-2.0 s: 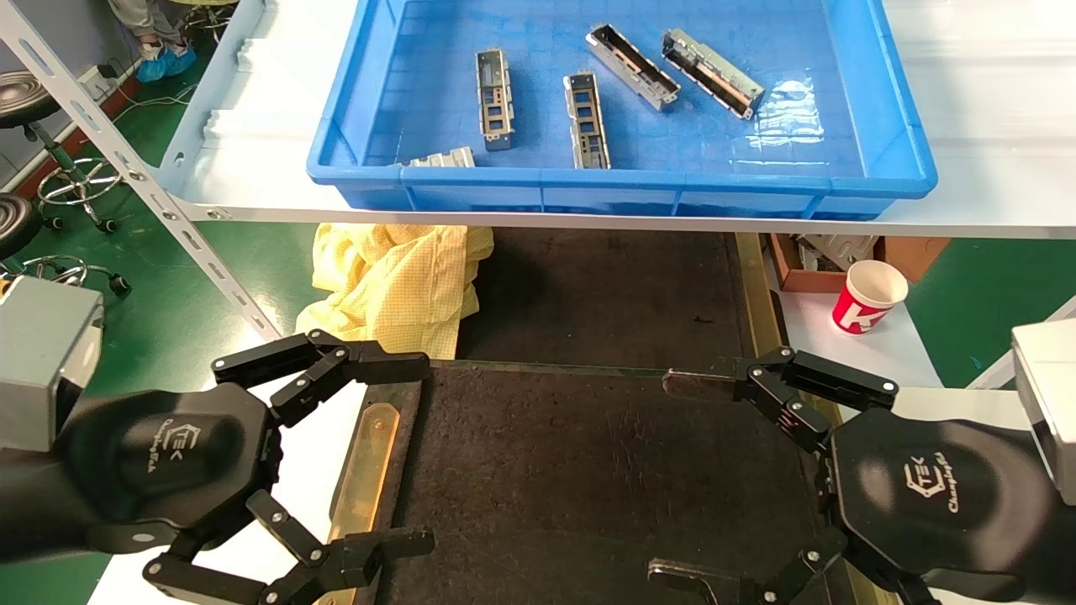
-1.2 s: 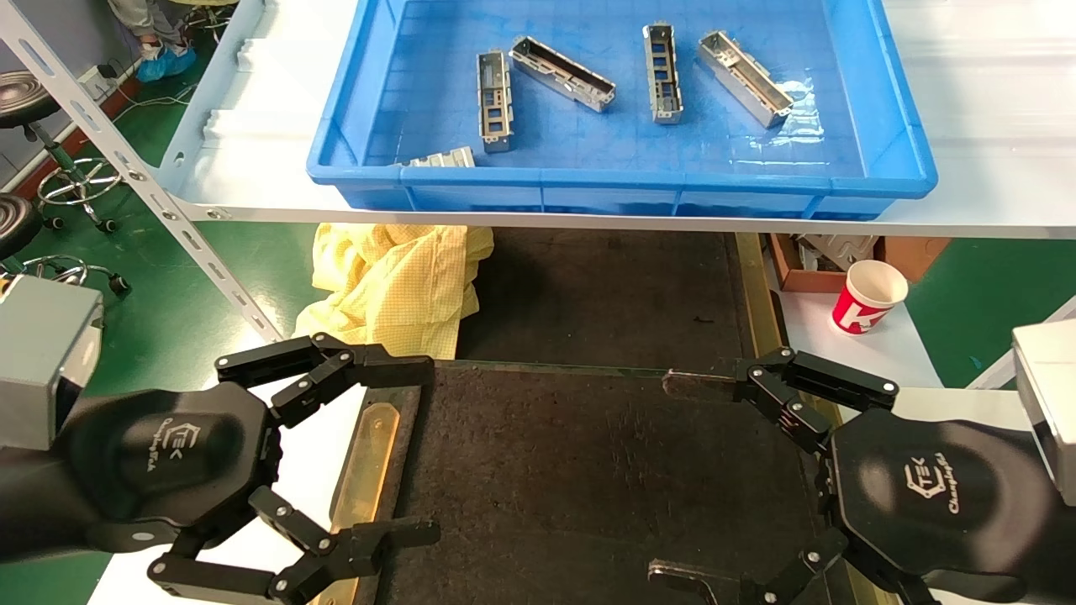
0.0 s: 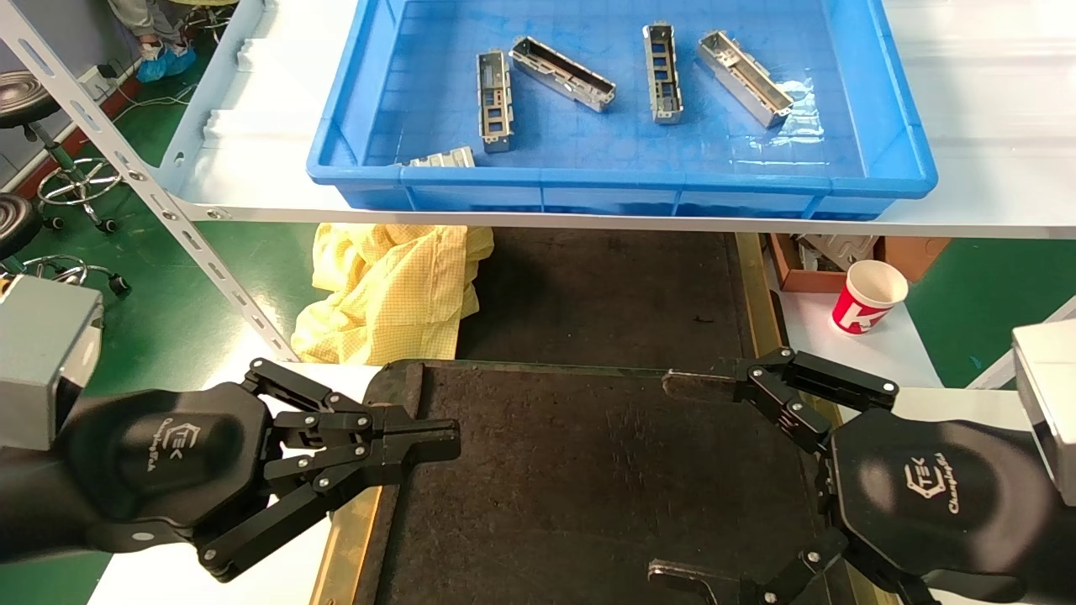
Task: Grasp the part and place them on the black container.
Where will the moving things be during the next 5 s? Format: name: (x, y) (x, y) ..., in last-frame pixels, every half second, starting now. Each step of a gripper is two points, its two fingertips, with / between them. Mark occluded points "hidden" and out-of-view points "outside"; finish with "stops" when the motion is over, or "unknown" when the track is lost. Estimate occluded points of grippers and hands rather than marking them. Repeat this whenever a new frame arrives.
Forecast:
rectangular metal frame part: (662, 72) (662, 72) (662, 72) (662, 72) (662, 72) (662, 72) (662, 72) (650, 72) (654, 27) (622, 41) (619, 203)
left gripper: (457, 432)/(459, 449) (457, 432)/(459, 449) (457, 427)/(459, 454) (452, 400)/(458, 483) (437, 375)/(443, 520) (428, 366)/(434, 537) stops
right gripper: (664, 383)/(649, 573) (678, 227)/(651, 370) (682, 35)/(623, 89) (682, 32)/(613, 60) (685, 50)/(612, 73) (686, 69)/(615, 89) (679, 76)/(625, 91) (665, 75)/(637, 83) (669, 27)/(647, 34) (647, 34)/(627, 49) (646, 184)/(633, 213)

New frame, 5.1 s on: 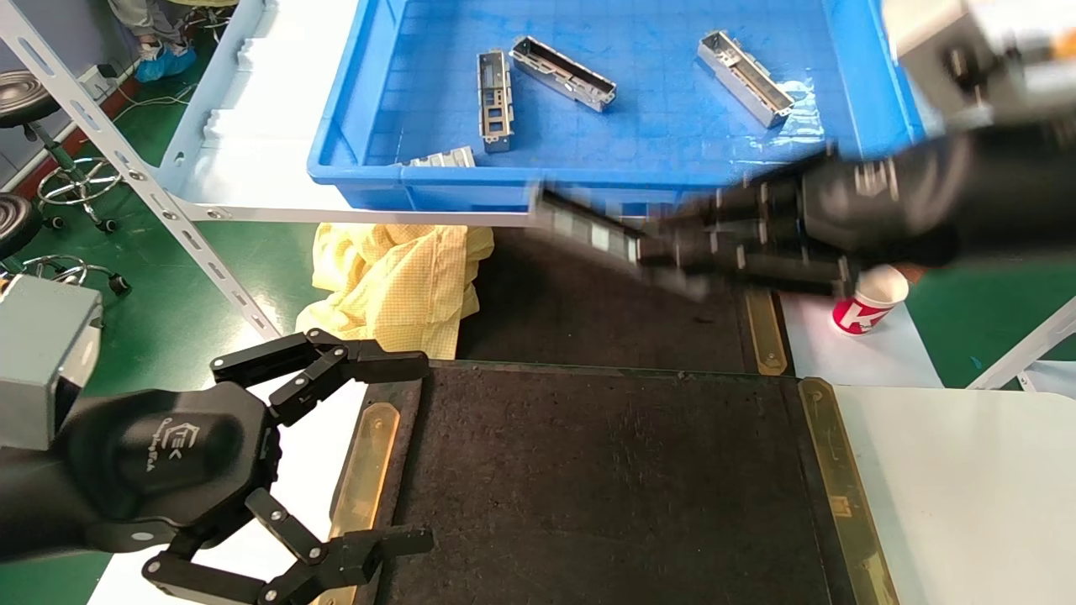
rectangular metal frame part: (620, 242) (575, 459) (509, 467) (487, 453) (480, 436) (471, 438) (465, 441) (461, 440) (466, 432) stops
right gripper: (647, 220)/(635, 252) (594, 437)/(594, 481) (523, 445)/(521, 485) (498, 436)/(502, 472) (490, 422)/(497, 456) (480, 425)/(487, 457) (475, 428)/(482, 460) (471, 427)/(477, 460) (467, 393)/(469, 454) (474, 355)/(449, 449) (481, 361)/(451, 460)

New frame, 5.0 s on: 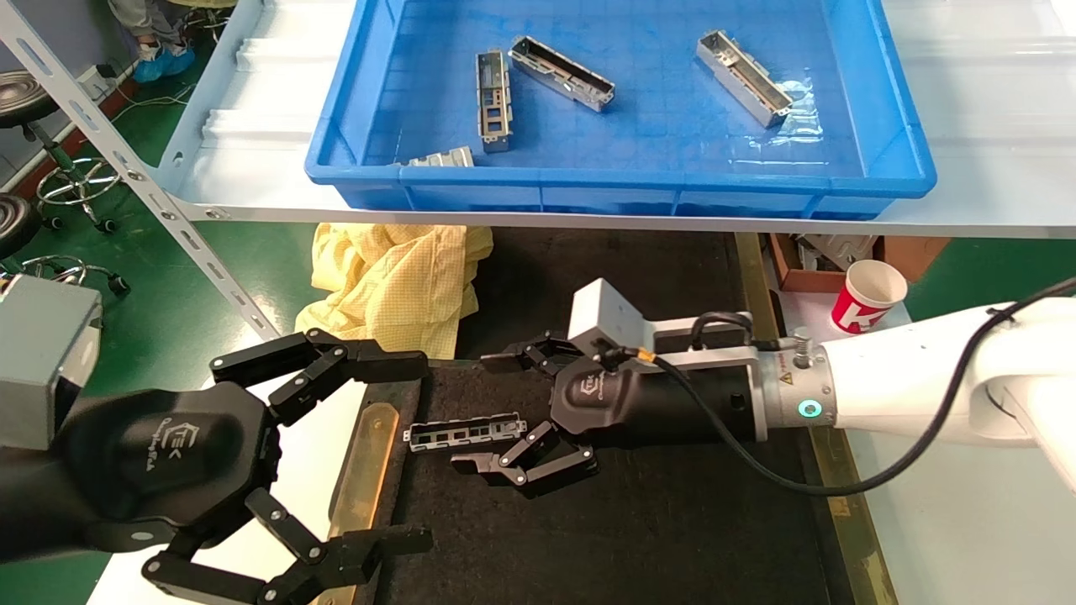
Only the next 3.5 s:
right gripper: (481, 361)/(451, 460) (509, 350)/(477, 459) (562, 344)/(532, 470) (617, 365)/(595, 526) (671, 392)/(657, 593) (666, 387)/(651, 580) stops

